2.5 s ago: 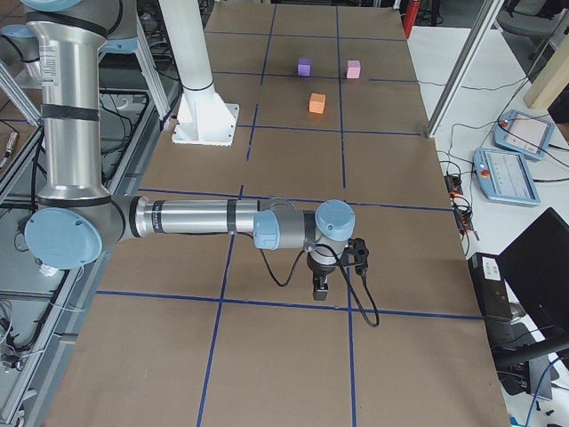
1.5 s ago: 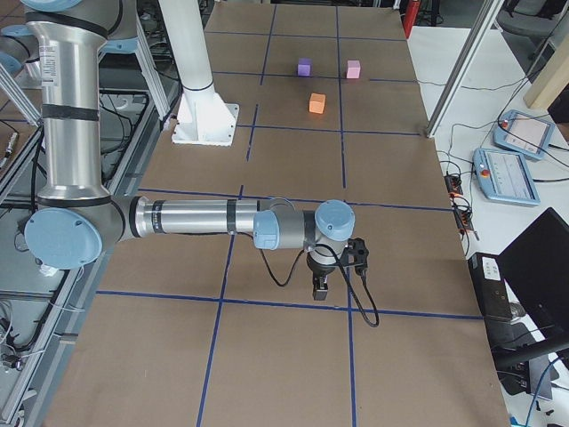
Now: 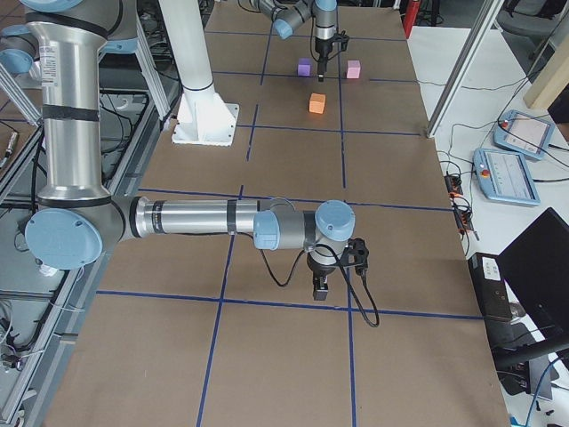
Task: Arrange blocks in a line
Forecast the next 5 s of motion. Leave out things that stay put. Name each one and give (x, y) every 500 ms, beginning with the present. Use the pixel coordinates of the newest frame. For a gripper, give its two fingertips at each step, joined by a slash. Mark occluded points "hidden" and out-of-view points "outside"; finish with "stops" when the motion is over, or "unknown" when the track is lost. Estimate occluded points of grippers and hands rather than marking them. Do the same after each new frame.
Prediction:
orange block: (317, 103) (317, 103) (317, 103) (317, 103) (317, 103) (320, 95) (324, 85) (326, 75) (326, 69) stops
robot's left gripper: (320, 74)/(317, 83) (320, 84)/(318, 95) (318, 93)/(315, 103) (315, 96)/(312, 106) (313, 100)/(310, 111) (314, 103)/(312, 110) (319, 88)/(318, 94) (324, 69)/(323, 75) stops

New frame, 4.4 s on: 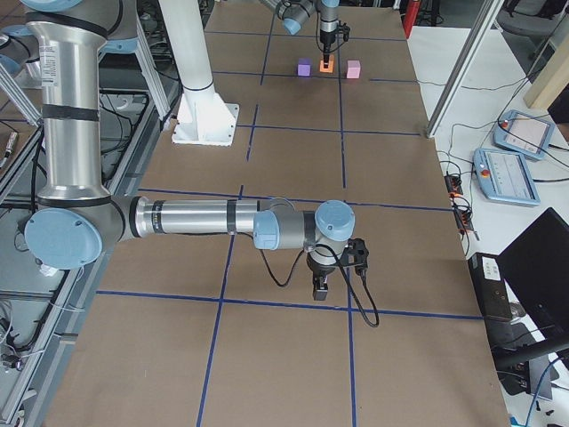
robot's left gripper: (321, 65)/(321, 70) (321, 67)/(320, 72) (321, 67)/(321, 73) (322, 67)/(322, 72) (324, 64)/(322, 72) (328, 57)/(327, 67) (340, 35)/(338, 44) (345, 9)/(342, 19) outside outside/(317, 2) outside/(317, 4)

